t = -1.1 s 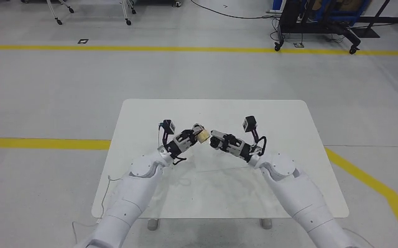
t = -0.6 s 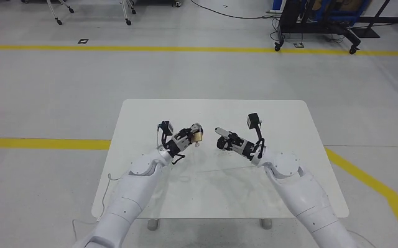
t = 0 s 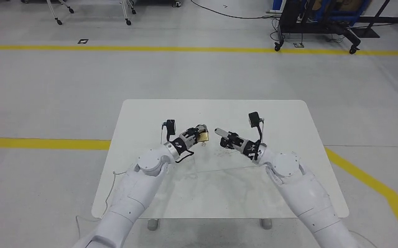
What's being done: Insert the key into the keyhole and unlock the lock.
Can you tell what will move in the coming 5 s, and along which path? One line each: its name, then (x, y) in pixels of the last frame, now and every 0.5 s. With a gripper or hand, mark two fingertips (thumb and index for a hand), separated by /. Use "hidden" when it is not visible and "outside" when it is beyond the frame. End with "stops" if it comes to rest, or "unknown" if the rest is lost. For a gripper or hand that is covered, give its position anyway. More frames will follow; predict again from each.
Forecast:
brass padlock: (203, 134) (204, 127) (206, 127) (209, 127) (212, 128) (213, 129) (216, 126) (217, 126) (219, 136) (224, 145) (224, 146)
small metal key: (204, 143) (205, 136) (209, 135) (213, 135) (217, 135) (219, 135) (223, 133) (222, 133) (223, 144) (228, 153) (227, 154)
hand on the left: (205, 130)/(203, 127) (205, 124)/(202, 123) (207, 123)/(204, 122) (209, 124)/(205, 123) (210, 125)/(206, 123) (212, 125)/(207, 124) (214, 123)/(210, 122) (215, 122)/(212, 121) (219, 131)/(216, 129) (224, 139)/(220, 138) (221, 135)/(216, 136)
hand on the right: (215, 130)/(222, 142) (212, 141)/(234, 131) (211, 143)/(232, 131) (213, 138)/(227, 134) (216, 133)/(221, 136) (218, 134)/(222, 136) (222, 133)/(226, 133) (227, 131)/(231, 130) (232, 131)/(246, 124) (237, 132)/(265, 118) (237, 132)/(265, 118)
robot's left gripper: (207, 126)/(207, 125) (208, 120)/(208, 119) (210, 121)/(210, 121) (214, 122)/(214, 122) (213, 123)/(213, 123) (215, 124)/(215, 124) (215, 120)/(215, 119) (216, 118)/(216, 118) (220, 131)/(220, 131) (226, 138)/(226, 138) (223, 142)/(227, 139)
robot's right gripper: (216, 129)/(222, 139) (212, 145)/(236, 130) (209, 149)/(232, 122) (212, 148)/(218, 134) (213, 146)/(219, 132) (216, 139)/(218, 136) (222, 132)/(222, 132) (226, 132)/(227, 131) (236, 129)/(253, 117) (236, 134)/(263, 116) (236, 134)/(263, 116)

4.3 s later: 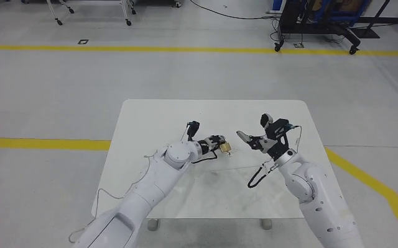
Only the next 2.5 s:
hand on the left: (225, 141)/(221, 138) (222, 137)/(218, 137) (220, 132)/(215, 135) (218, 128)/(211, 134) (207, 123)/(192, 127) (196, 118)/(173, 120)
hand on the right: (237, 132)/(265, 118) (237, 132)/(265, 118) (237, 132)/(265, 118) (237, 132)/(265, 118) (246, 125)/(275, 113) (256, 117)/(286, 108)
robot's left gripper: (226, 138)/(226, 138) (226, 139)/(226, 139) (223, 142)/(227, 139) (214, 131)/(220, 127) (195, 127)/(216, 129) (174, 117)/(199, 120)
robot's right gripper: (236, 134)/(263, 116) (236, 134)/(263, 116) (236, 134)/(263, 116) (236, 134)/(263, 116) (236, 134)/(263, 116) (253, 120)/(286, 105)

